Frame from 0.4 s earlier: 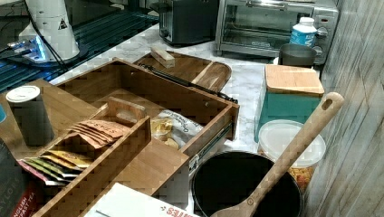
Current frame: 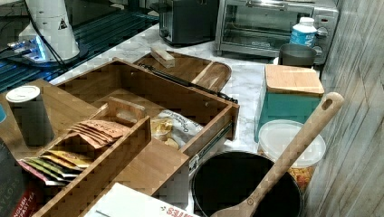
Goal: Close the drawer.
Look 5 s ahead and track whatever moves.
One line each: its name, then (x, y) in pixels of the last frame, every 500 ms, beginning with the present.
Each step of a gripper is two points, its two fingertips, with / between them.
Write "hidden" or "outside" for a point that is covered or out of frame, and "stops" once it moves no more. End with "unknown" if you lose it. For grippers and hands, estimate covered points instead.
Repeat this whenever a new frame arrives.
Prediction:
wooden drawer with black handle: (150, 112) (150, 112) (150, 112) (150, 112) (150, 112) (150, 112) (143, 117) (126, 128) (109, 139) (93, 150) (83, 157)
black robot gripper: outside outside outside (212, 77)/(217, 79) (208, 82)/(213, 83) (203, 88)/(208, 89) (195, 95)/(200, 97) (181, 105)/(186, 106) (167, 114)/(172, 116) (151, 117)/(155, 119) (142, 119)/(146, 121)

